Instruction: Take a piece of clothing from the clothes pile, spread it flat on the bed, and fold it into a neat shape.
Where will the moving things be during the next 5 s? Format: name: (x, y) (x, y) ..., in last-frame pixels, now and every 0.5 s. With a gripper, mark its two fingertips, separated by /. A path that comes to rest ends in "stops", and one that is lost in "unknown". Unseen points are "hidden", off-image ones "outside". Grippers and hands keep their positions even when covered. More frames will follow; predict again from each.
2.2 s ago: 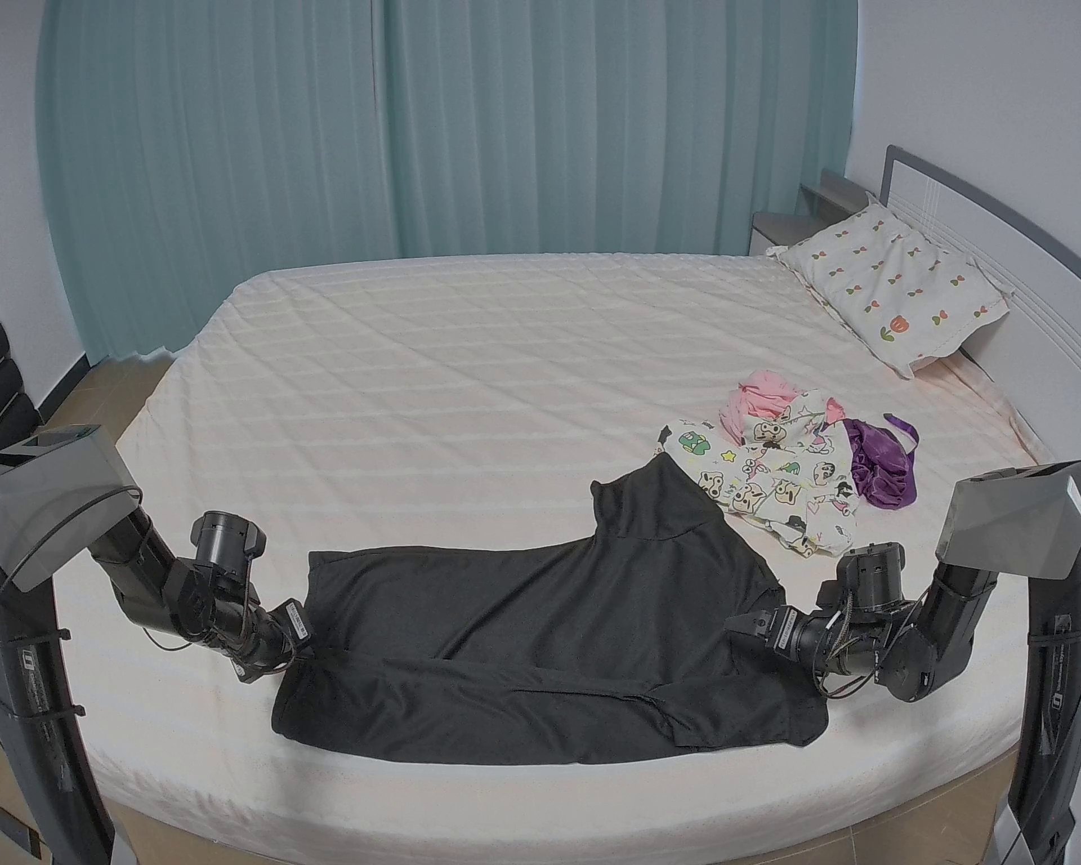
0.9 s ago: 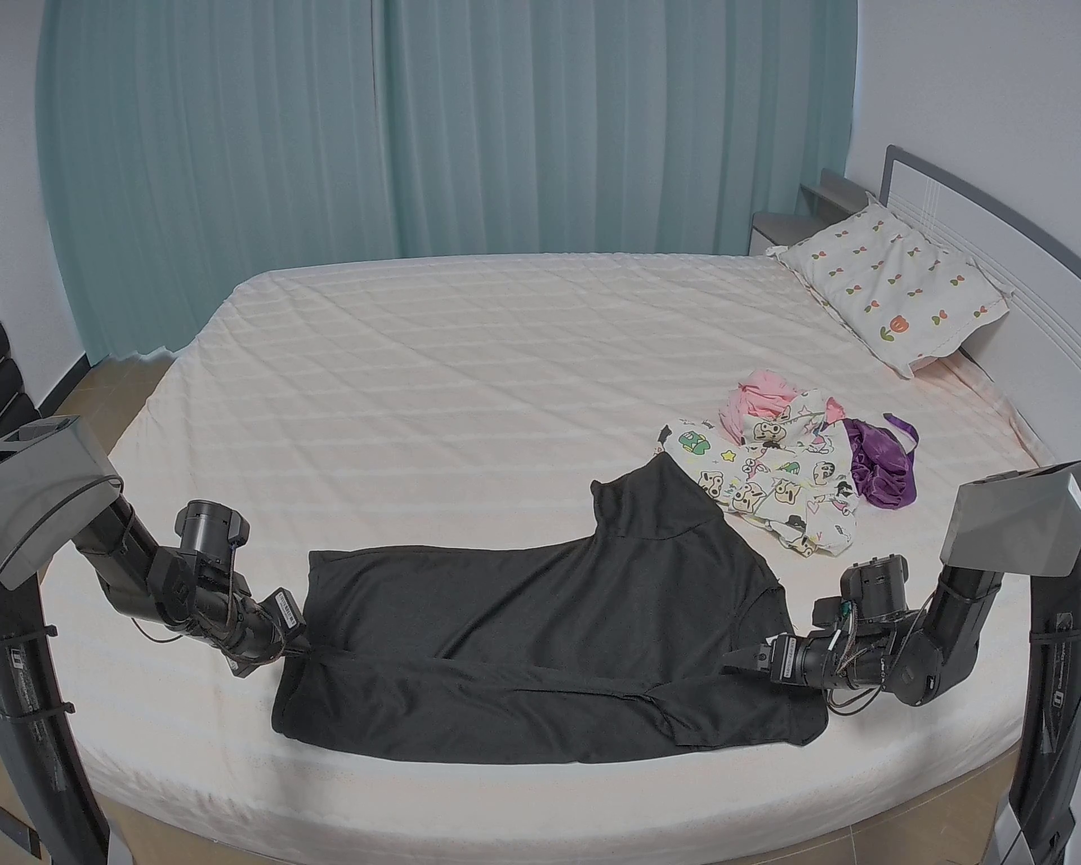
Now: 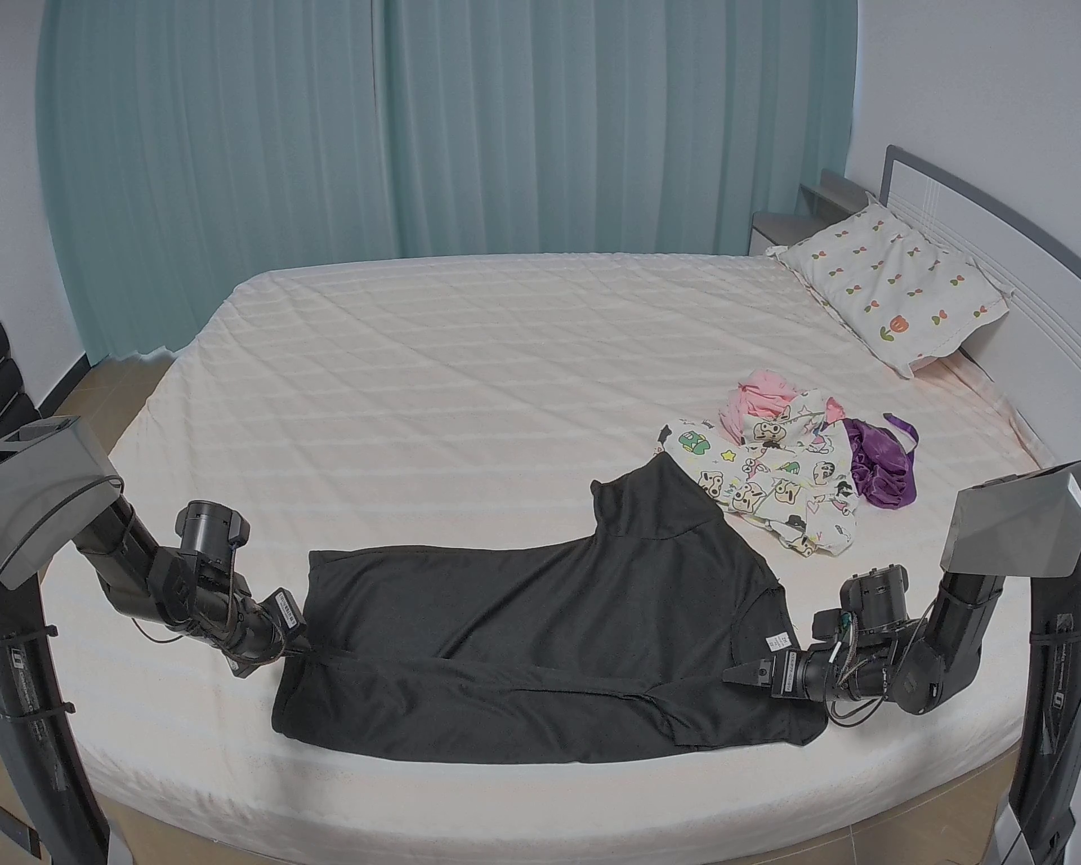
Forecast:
robot's left gripper: (304, 649)/(307, 647) (303, 650)/(307, 648) (293, 654)/(296, 651) (281, 667)/(284, 665) (264, 726)/(268, 724) (256, 764)/(261, 763) (261, 707)/(265, 706) (266, 679)/(270, 677) (284, 675)/(288, 674) (289, 667)/(293, 666) (259, 679)/(319, 662)
robot's right gripper: (727, 672)/(779, 679) (755, 675)/(758, 676) (774, 655)/(776, 656) (786, 644)/(788, 645) (795, 644)/(796, 645) (797, 652)/(799, 653) (793, 634)/(795, 635) (778, 636)/(780, 637) (784, 634)/(786, 635) (780, 635)/(783, 636) (760, 636)/(784, 642)

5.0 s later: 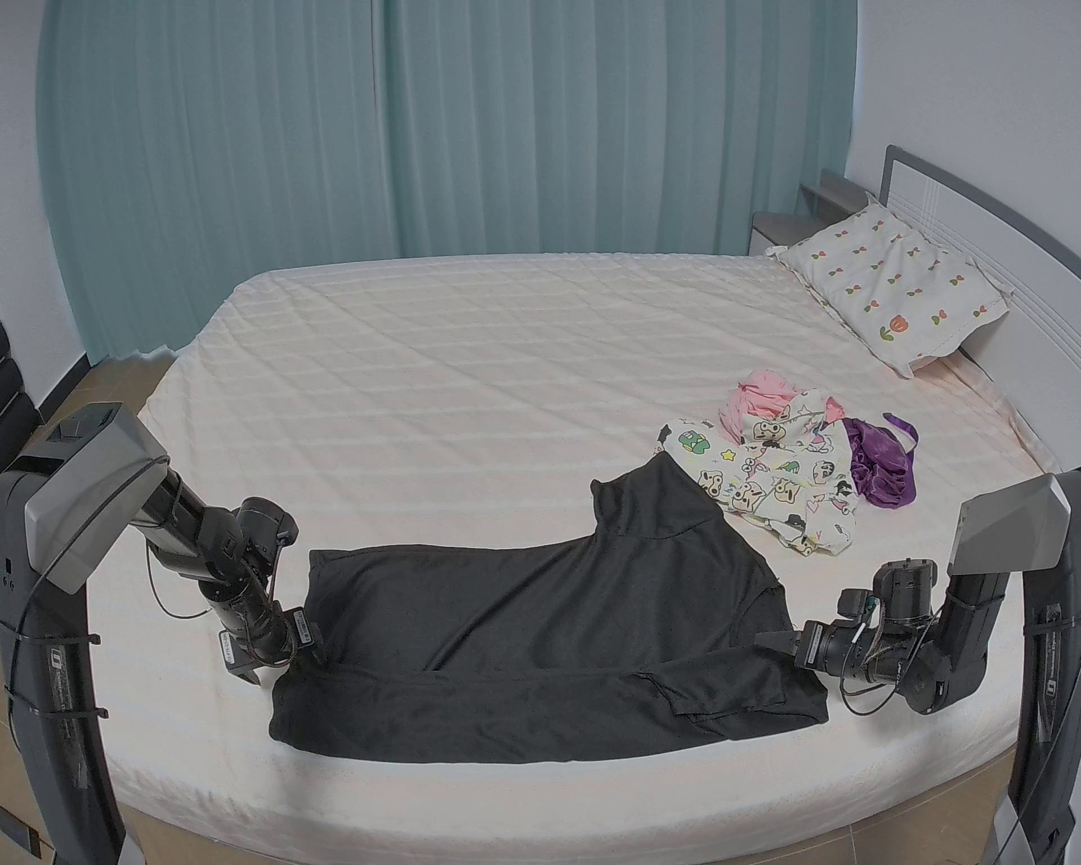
black T-shirt: (566, 640) (566, 643) (566, 672) (562, 691) (544, 696) stops
robot's left gripper: (259, 679)/(319, 662) (286, 686)/(344, 642) (272, 672)/(322, 618) (270, 673)/(321, 619) (262, 647)/(312, 595) (263, 596)/(313, 561) (275, 609)/(323, 585) (277, 614)/(325, 591) (291, 598)/(294, 596) (283, 579)/(285, 577) (283, 583)/(285, 580)
robot's right gripper: (760, 636)/(784, 642) (763, 598)/(797, 628) (754, 602)/(786, 635) (753, 603)/(786, 636) (753, 602)/(785, 636) (752, 604)/(784, 637) (746, 608)/(780, 640) (745, 609)/(778, 640) (740, 595)/(774, 625) (708, 554)/(752, 573) (666, 531)/(718, 538)

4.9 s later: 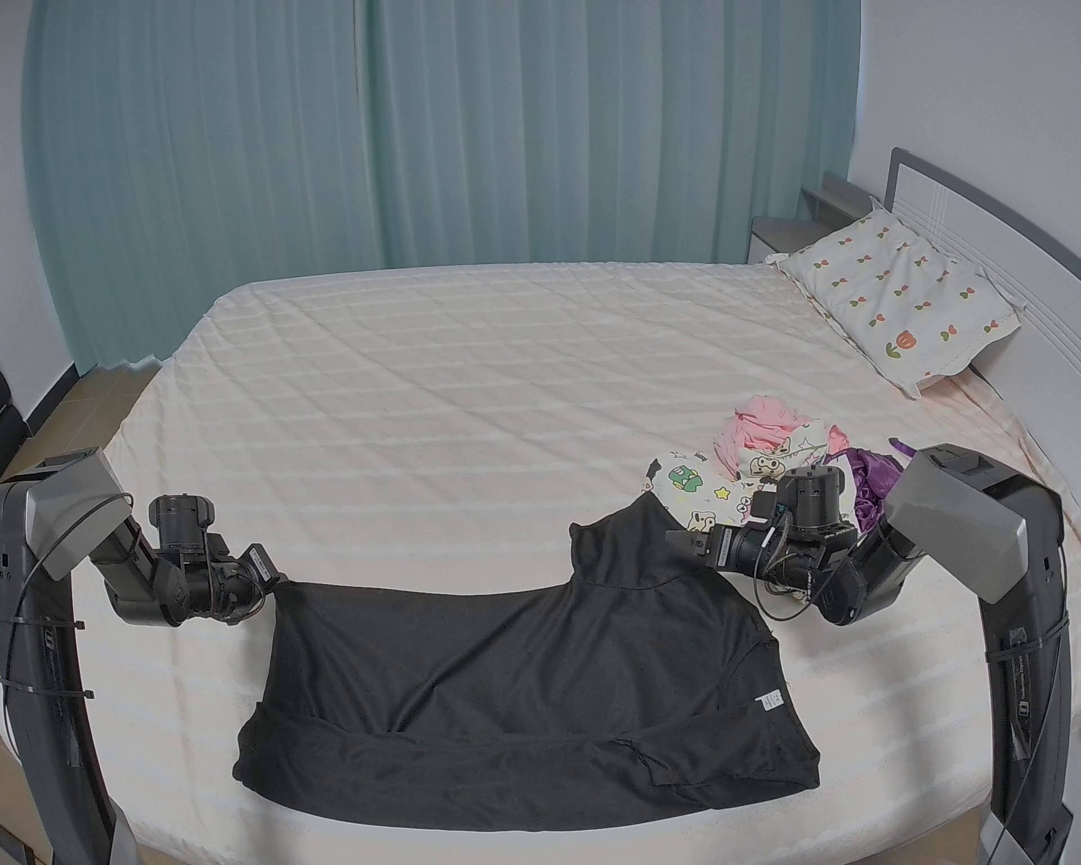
black T-shirt: (539, 693) (539, 693) (538, 690) (535, 685) (532, 682) (526, 685) (528, 704) (530, 726) stops
robot's left gripper: (283, 582)/(285, 580) (283, 584)/(286, 582) (283, 580)/(285, 578) (278, 563)/(281, 561) (274, 564)/(276, 561) (264, 560)/(267, 557) (260, 602)/(263, 601) (266, 680)/(270, 680) (237, 703)/(290, 700) (231, 669)/(262, 620) (259, 646)/(289, 589)
robot's right gripper: (671, 535)/(723, 541) (660, 538)/(699, 545) (692, 539)/(695, 540) (710, 514)/(713, 514) (717, 514)/(719, 516) (736, 539)/(738, 540) (752, 599)/(754, 600) (757, 669)/(761, 668) (732, 677)/(779, 671) (706, 644)/(754, 648) (694, 668)/(732, 671)

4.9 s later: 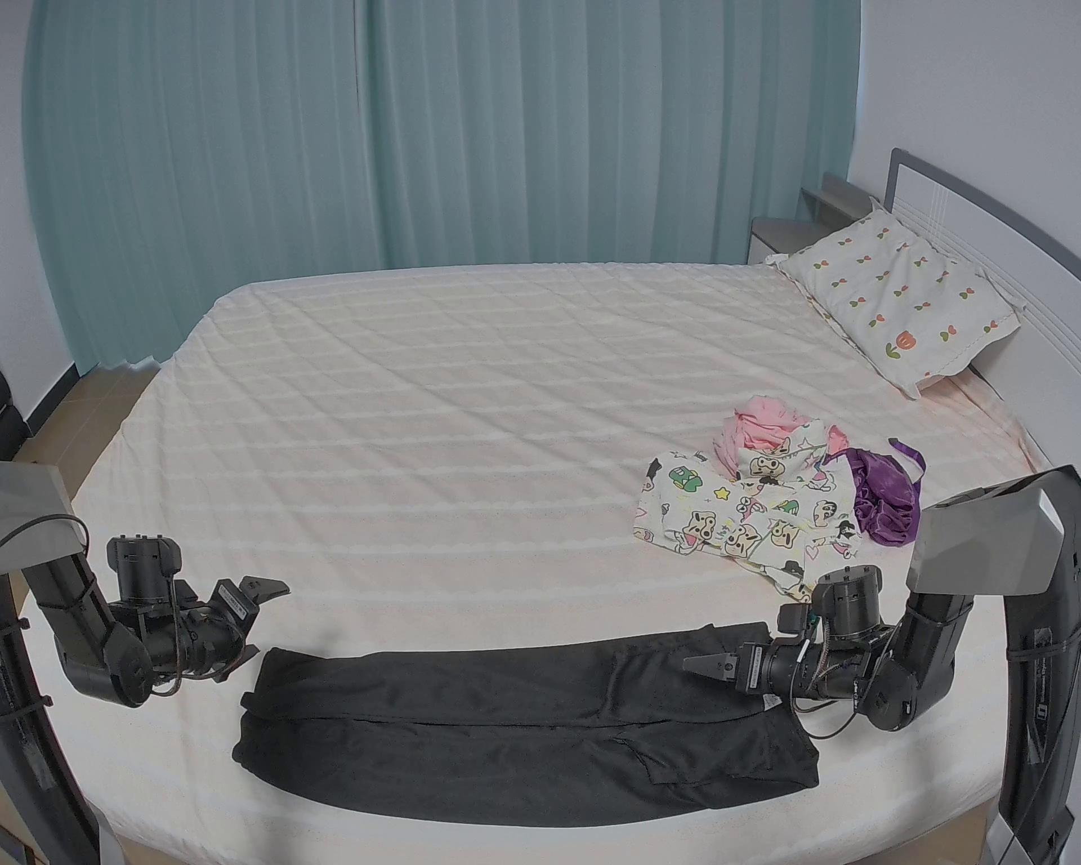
black T-shirt: (530, 728) (530, 728) (530, 728) (530, 720) (531, 708) (532, 686) stops
robot's left gripper: (255, 648)/(285, 590) (264, 657)/(295, 601) (265, 660)/(296, 605) (262, 666)/(293, 610) (256, 669)/(286, 612) (233, 697)/(278, 660) (227, 723)/(281, 698) (254, 725)/(265, 721) (252, 739)/(255, 738) (226, 749)/(279, 735) (231, 684)/(283, 645)
robot's right gripper: (687, 660)/(736, 664) (730, 680)/(733, 680) (739, 681)/(744, 681) (719, 662)/(770, 669) (724, 639)/(770, 655) stops

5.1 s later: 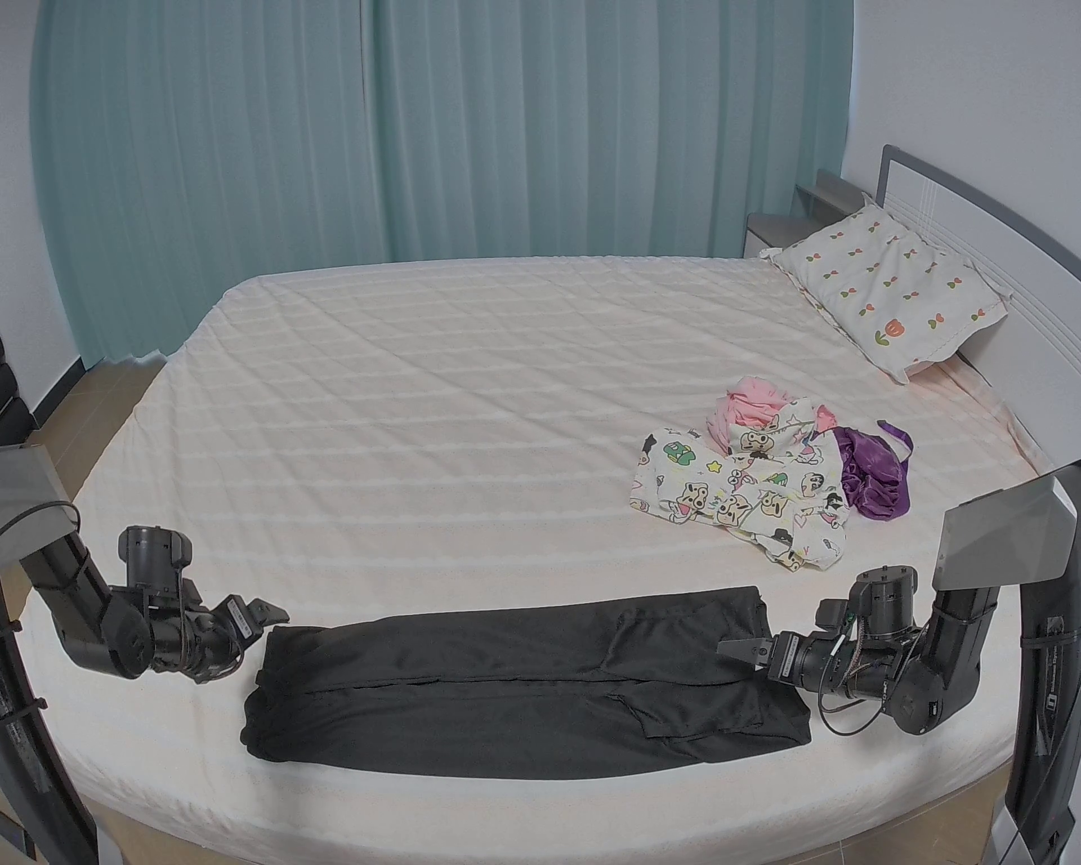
robot's left gripper: (235, 661)/(285, 620) (253, 643)/(304, 606) (279, 630)/(290, 624) (276, 609)/(279, 607) (274, 602)/(276, 599) (249, 639)/(292, 594) (241, 651)/(277, 599) stops
robot's right gripper: (722, 645)/(768, 660) (720, 647)/(766, 662) (720, 647)/(766, 662) (720, 648)/(766, 663) (719, 649)/(766, 663) (719, 645)/(766, 660) (722, 604)/(769, 624) (690, 596)/(741, 616) (703, 607)/(723, 614) (727, 584)/(730, 585) (698, 566)/(748, 582)

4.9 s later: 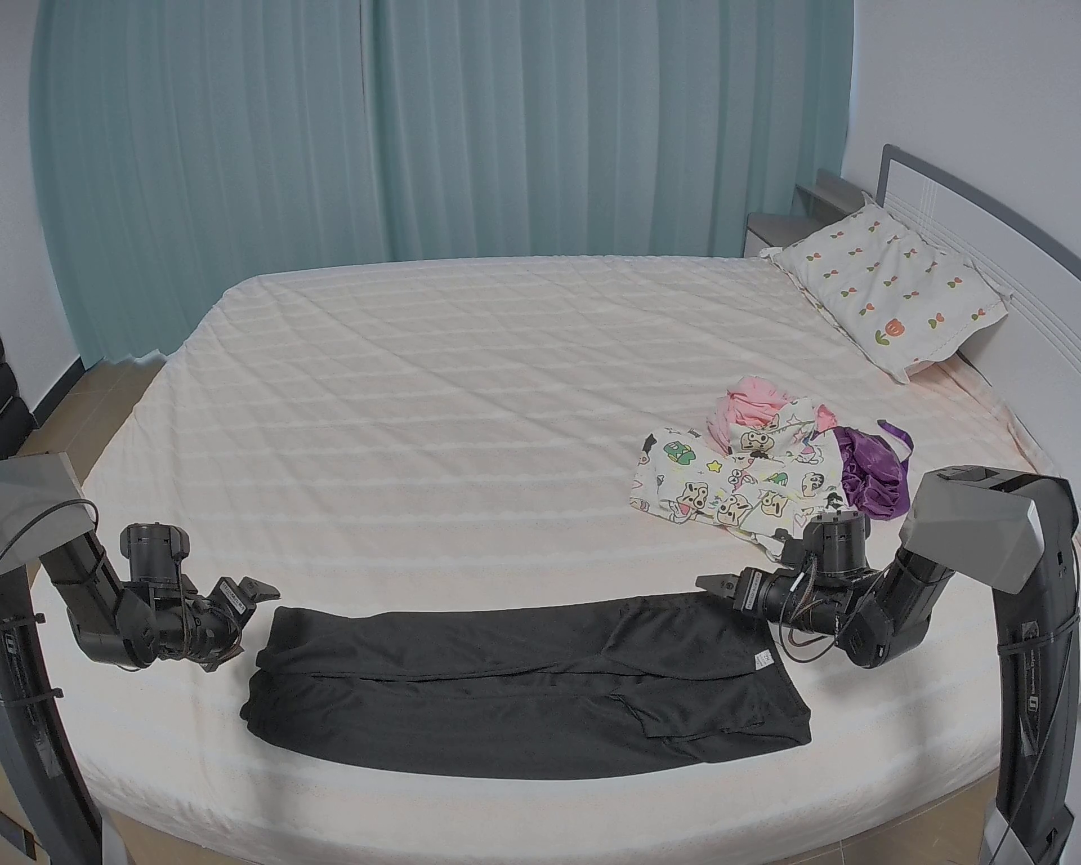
robot's left gripper: (240, 647)/(276, 595) (240, 647)/(276, 595) (240, 647)/(275, 595) (241, 647)/(276, 595) (240, 647)/(276, 595) (240, 647)/(275, 595) (240, 647)/(276, 595) (240, 647)/(276, 595) (240, 647)/(276, 595) (247, 646)/(297, 612) (262, 647)/(319, 638)
robot's right gripper: (700, 579)/(747, 594) (627, 571)/(687, 579) (605, 598)/(656, 592) (612, 586)/(615, 586) (595, 572)/(660, 570) (655, 568)/(715, 577) (689, 587)/(696, 588) (707, 581)/(711, 582) (697, 576)/(756, 589) (733, 596)/(780, 633) (734, 616)/(778, 653)

